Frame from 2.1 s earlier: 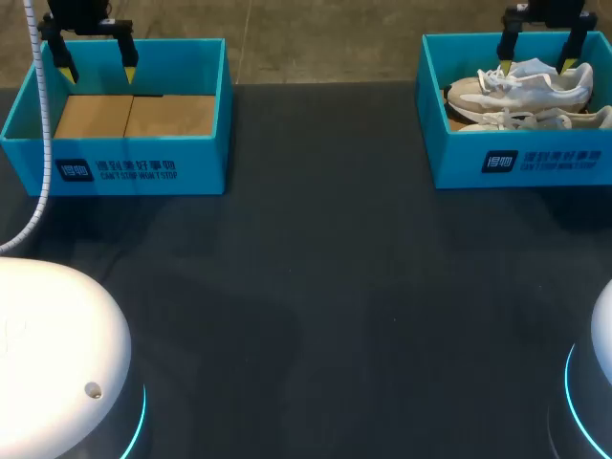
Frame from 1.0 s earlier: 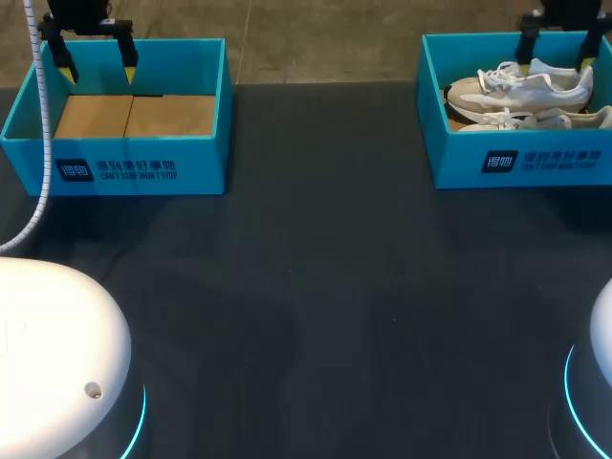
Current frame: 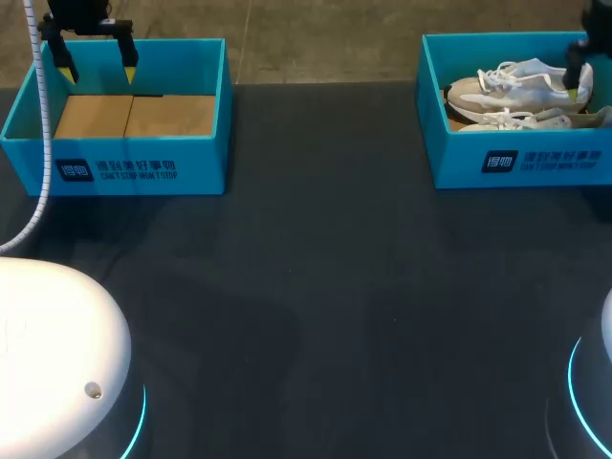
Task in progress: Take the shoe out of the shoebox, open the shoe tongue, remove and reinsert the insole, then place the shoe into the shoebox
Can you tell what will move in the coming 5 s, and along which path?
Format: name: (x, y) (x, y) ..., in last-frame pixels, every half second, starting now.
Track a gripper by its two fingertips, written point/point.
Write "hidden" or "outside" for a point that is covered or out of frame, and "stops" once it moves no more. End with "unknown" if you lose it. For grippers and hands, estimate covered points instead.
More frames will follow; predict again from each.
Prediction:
white sneaker: (535, 133) (535, 133) (535, 133) (535, 133) (535, 133) (535, 133) (535, 131) (534, 125) (533, 106) (533, 85) (532, 66)
robot's right gripper: (575, 100)/outside (585, 118)/outside (592, 125)/outside (591, 128)/outside (589, 133)/outside (591, 141)/outside (602, 142)/(610, 141) (601, 133)/(608, 132) (610, 104)/outside outside outside

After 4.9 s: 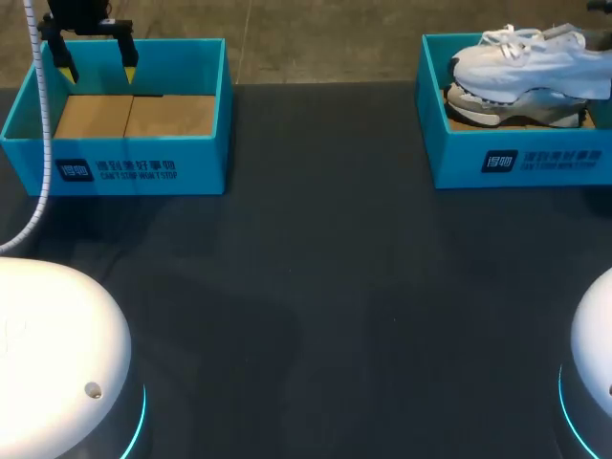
white sneaker: (535, 68) (524, 59) (501, 88) (479, 117) (452, 151) (405, 210) (366, 259) (342, 290) (327, 305) (313, 314) (309, 317)
robot's right gripper: outside outside (591, 104)/(598, 104) (582, 118)/(589, 117) (550, 152)/(557, 153) (501, 213)/(508, 214) (464, 261)/(470, 262) (439, 287)/(445, 288) (423, 301)/(429, 301) (407, 306)/(413, 306) (399, 307)/(405, 307)

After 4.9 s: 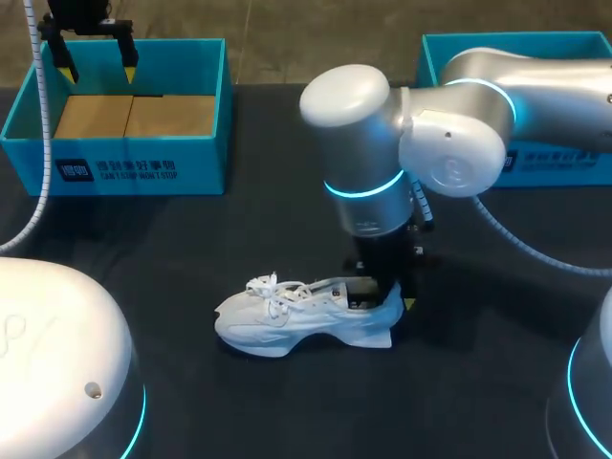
robot's right gripper: (400, 306)/(405, 306) (400, 307)/(405, 307) (390, 311)/(416, 309) (379, 288)/(435, 290) (394, 278)/(451, 264) (405, 276)/(455, 255) (417, 265)/(452, 238) (445, 270)/(453, 241) (441, 290)/(444, 253) (438, 301)/(445, 261) (457, 322)/(453, 277)

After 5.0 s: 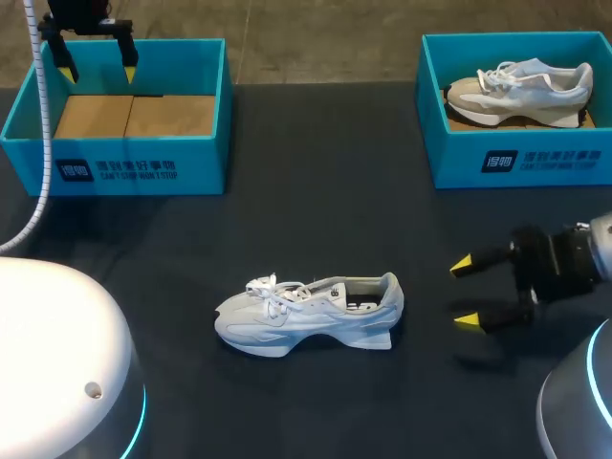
robot's left gripper: (78, 80)/(128, 79) (78, 80)/(128, 79) (78, 80)/(128, 79) (78, 80)/(128, 79) (78, 80)/(128, 79) (78, 80)/(128, 79) (78, 80)/(128, 79) (78, 80)/(128, 79) (81, 82)/(131, 81) (128, 109)/(179, 107) (146, 133)/(197, 128)
robot's right gripper: (457, 322)/(453, 277) (467, 328)/(462, 282) (441, 333)/(439, 289) (410, 336)/(408, 294) (390, 336)/(389, 294) (377, 337)/(375, 295) (367, 337)/(366, 295) (364, 332)/(362, 297) stops

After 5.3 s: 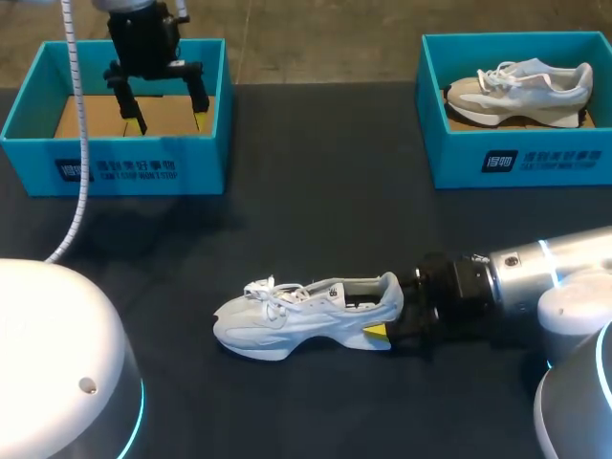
robot's left gripper: (148, 132)/(199, 127) (191, 181)/(246, 178) (214, 221)/(270, 221) (243, 236)/(299, 237) (283, 262)/(339, 267) (302, 280)/(355, 287) (302, 289)/(352, 298) (296, 295)/(338, 304) (291, 294)/(322, 299) (292, 292)/(310, 294) (286, 289)/(289, 290)

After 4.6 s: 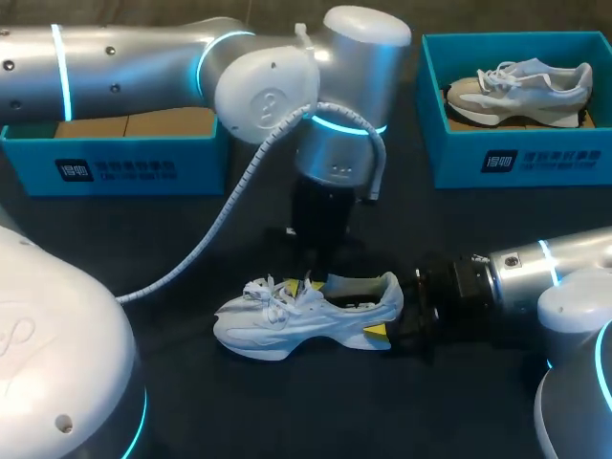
robot's left gripper: (295, 292)/(306, 293) (280, 290)/(283, 290) (244, 295)/(247, 295) (238, 304)/(241, 303) (220, 281)/(258, 276) (240, 239)/(272, 247) (296, 232)/(296, 232) (308, 232)/(309, 233) (322, 248)/(322, 249) (330, 255)/(330, 256) (322, 278)/(322, 279)

